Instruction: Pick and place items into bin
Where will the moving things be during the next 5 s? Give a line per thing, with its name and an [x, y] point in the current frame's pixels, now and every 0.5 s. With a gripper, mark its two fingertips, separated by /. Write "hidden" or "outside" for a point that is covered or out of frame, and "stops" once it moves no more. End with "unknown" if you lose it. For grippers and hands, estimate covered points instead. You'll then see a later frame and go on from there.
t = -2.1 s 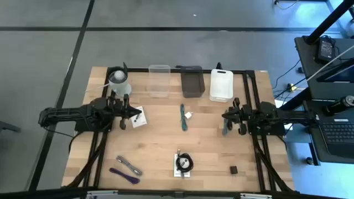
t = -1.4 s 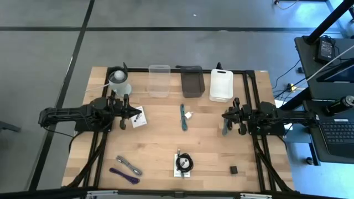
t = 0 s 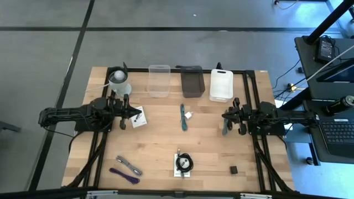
robot's left gripper: [142, 112]/[142, 112] [142, 112]/[142, 112] [142, 112]/[142, 112] [141, 109]/[141, 109] [148, 115]/[148, 115] [153, 139]/[153, 139] [138, 155]/[136, 159] [130, 161]/[127, 166] [131, 163]/[128, 168] [131, 162]/[129, 165] [143, 154]/[143, 154]

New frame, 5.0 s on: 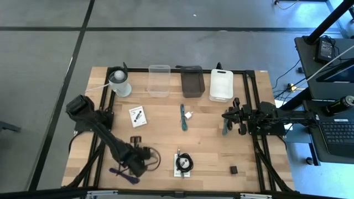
grey bundled cable: hidden hidden [163, 74] [162, 76] [162, 79] stops
robot's left gripper: [143, 154]/[143, 154] [162, 109]/[162, 109] [166, 72]/[166, 72] [163, 76]/[164, 76] [162, 77]/[163, 77] [162, 80]/[164, 81] [161, 79]/[161, 79] [161, 75]/[161, 75] [166, 74]/[166, 74] [173, 103]/[173, 103] [181, 123]/[181, 123]

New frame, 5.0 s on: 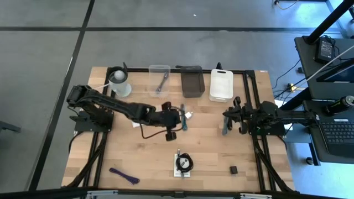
white charger plug: [189, 115] [189, 115] [189, 115] [189, 115] [189, 115] hidden hidden hidden hidden [189, 89] [189, 76]
robot's left gripper: [181, 123]/[181, 123] [166, 121]/[166, 121] [150, 111]/[150, 111] [147, 113]/[147, 113] [147, 113]/[147, 113] [146, 109]/[146, 109] stops
robot's right gripper: [223, 114]/[223, 114] [221, 103]/[221, 103] [201, 96]/[202, 96] [194, 105]/[194, 101] [191, 117]/[188, 108] [191, 119]/[186, 111] [189, 117]/[186, 113] [190, 117]/[187, 113] [192, 109]/[191, 105] [192, 81]/[193, 76] [188, 81]/[189, 77]

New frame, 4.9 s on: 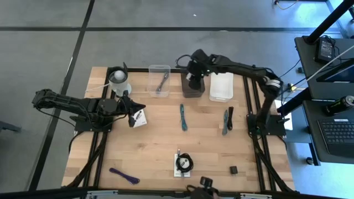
robot's left gripper: [146, 106]/[146, 106] [146, 106]/[146, 106] [146, 106]/[146, 106] [146, 106]/[146, 106] [146, 106]/[146, 106] [146, 106]/[146, 106] [147, 111]/[147, 111] [152, 115]/[152, 115] [164, 119]/[164, 119] [164, 121]/[164, 121] [158, 125]/[158, 125]
robot's right gripper: [189, 79]/[190, 75] [189, 85]/[190, 81] [190, 82]/[191, 79] [190, 83]/[192, 77] [189, 75]/[193, 69] [195, 76]/[197, 73] [200, 107]/[200, 107] [216, 126]/[216, 126] [231, 136]/[231, 136] [235, 144]/[235, 144] [229, 144]/[229, 144]

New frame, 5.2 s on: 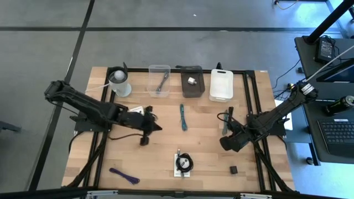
black coiled cable: [184, 163] [184, 163] [184, 163] [184, 163] [185, 163] [188, 160] [184, 139] [171, 103] [159, 80] [155, 73] [156, 77]
robot's left gripper: [163, 129]/[163, 129] [187, 142]/[187, 142] [189, 149]/[188, 156] [186, 152]/[186, 159] [186, 155]/[186, 156] [188, 155]/[188, 155] [186, 130]/[186, 130] [172, 96]/[172, 97] [153, 68]/[153, 68] [155, 70]/[155, 70] [159, 70]/[158, 70]
robot's right gripper: [230, 143]/[230, 143] [232, 141]/[232, 141] [233, 141]/[233, 141] [233, 140]/[233, 140] [233, 140]/[233, 140] [232, 139]/[232, 139] [231, 139]/[231, 138] [228, 136]/[228, 136] stops

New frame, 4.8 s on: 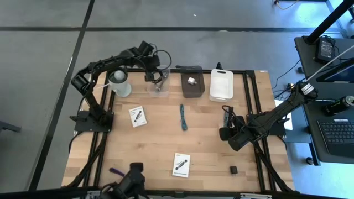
robot's left gripper: [157, 69]/[157, 69] [158, 75]/[158, 75] [161, 75]/[161, 76] [158, 68]/[158, 71] [165, 69]/[166, 71] [174, 101]/[174, 102] [145, 133]/[145, 133] [132, 149]/[132, 149] [130, 164]/[130, 171] [123, 173]/[122, 180] [124, 177]/[124, 178]
robot's right gripper: [229, 135]/[229, 135] [228, 133]/[228, 133] [228, 133]/[228, 133] [229, 133]/[229, 133] [228, 129]/[228, 129] [227, 130]/[227, 130] [225, 128]/[225, 128] stops

